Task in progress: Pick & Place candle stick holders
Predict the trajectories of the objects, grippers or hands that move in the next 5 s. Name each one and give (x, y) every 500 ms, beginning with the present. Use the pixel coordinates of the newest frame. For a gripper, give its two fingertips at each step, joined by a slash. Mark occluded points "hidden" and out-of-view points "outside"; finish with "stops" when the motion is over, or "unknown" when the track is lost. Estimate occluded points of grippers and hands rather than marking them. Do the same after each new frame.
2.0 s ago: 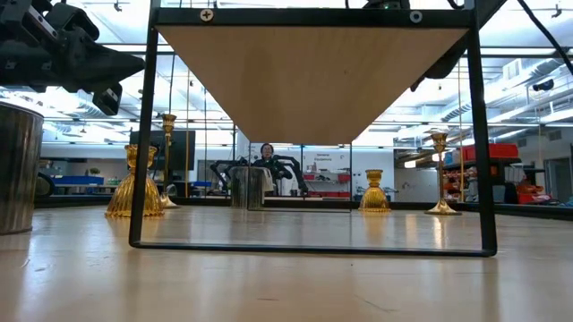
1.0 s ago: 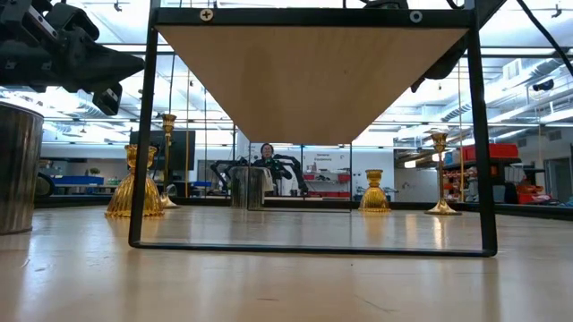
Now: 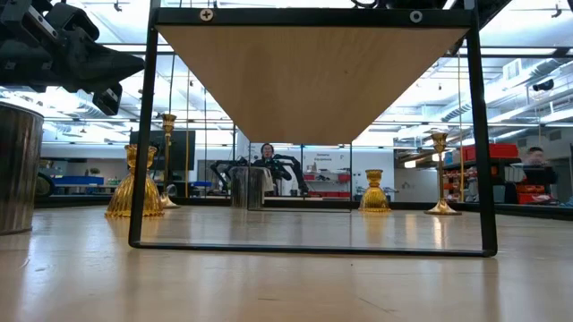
robot's right gripper: (316, 87)/(321, 96) (313, 91)/(313, 92) (296, 76)/(296, 77) (289, 93)/(289, 93) (293, 105)/(293, 105) (296, 107)/(296, 107) (299, 109)/(299, 109) (299, 103)/(299, 103) (322, 106)/(322, 106) stops

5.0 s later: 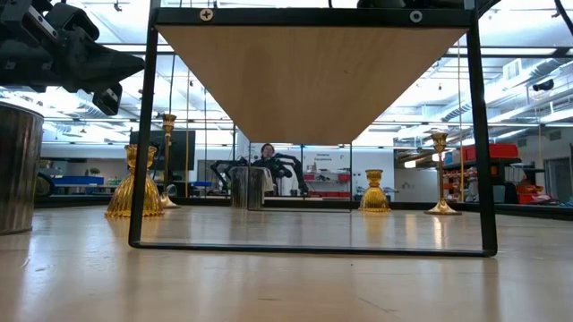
robot's right gripper: (322, 110)/(322, 110) (320, 108)/(320, 108) (318, 106)/(318, 106) (321, 109)/(321, 109) (321, 113)/(321, 113) (346, 86)/(346, 86) (365, 87)/(366, 87) (382, 106)/(390, 105) (386, 126)/(399, 123) (381, 127)/(393, 126) (376, 127)/(387, 131)

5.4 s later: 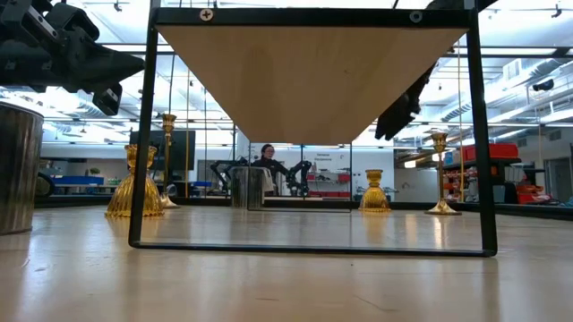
amber ribbed glass candle holder: (374, 191) (374, 191) (374, 191) (374, 191) (375, 191) (375, 191) (377, 185) (382, 165) (387, 129) (388, 115) (374, 99)
robot's right gripper: (377, 138)/(387, 140) (372, 167)/(384, 167) (368, 174)/(380, 175) (368, 174)/(378, 175) (369, 174)/(377, 175) (371, 174)/(377, 175) (372, 172)/(378, 173) (380, 147)/(386, 149) (385, 110)/(389, 114) (387, 97)/(388, 102) (379, 78)/(377, 83)

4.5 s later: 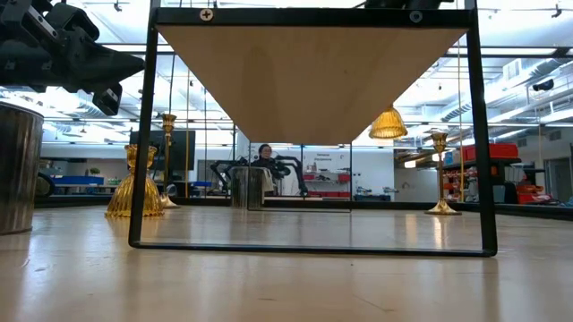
amber ribbed glass candle holder: (388, 115) (373, 98) (364, 96) hidden hidden hidden hidden hidden hidden hidden hidden
robot's right gripper: (386, 95)/(387, 101) (377, 76)/(375, 82) (361, 79)/(358, 83) (349, 88)/(345, 92) (339, 85)/(336, 87) (340, 87)/(338, 90) (340, 92)/(338, 94) (338, 91)/(336, 93) (337, 90)/(335, 92) (337, 86)/(334, 90) (356, 78)/(355, 82)

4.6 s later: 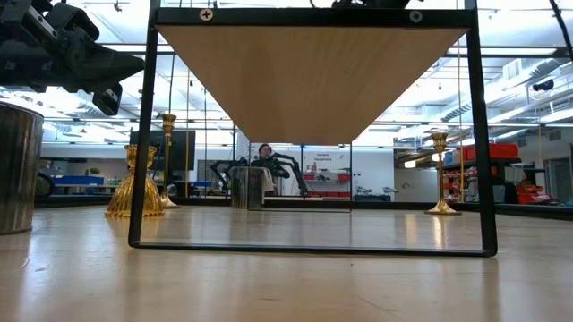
robot's right gripper: (338, 80)/(336, 85) (360, 80)/(359, 84) (370, 107)/(369, 109) (356, 109)/(356, 109) (349, 105)/(349, 105) (344, 110)/(344, 110) (345, 110)/(345, 110) (356, 89)/(356, 89) (363, 91)/(363, 91) (371, 83)/(371, 83) (391, 88)/(391, 89)

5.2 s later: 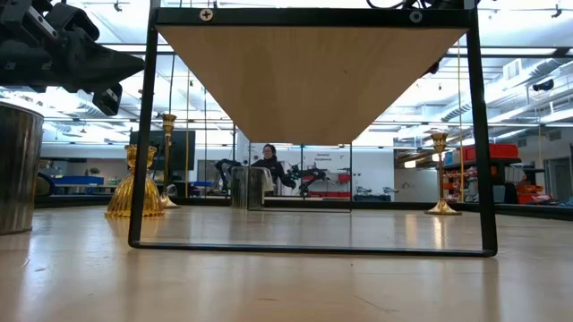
robot's right gripper: (394, 90)/(394, 91) (399, 96)/(400, 97) (415, 106)/(416, 107) (417, 113)/(430, 115) (411, 125)/(432, 126) (415, 134)/(438, 137) (420, 140)/(444, 142) (424, 143)/(443, 143) (427, 143)/(442, 143) (431, 144)/(443, 143) (432, 144)/(442, 143)

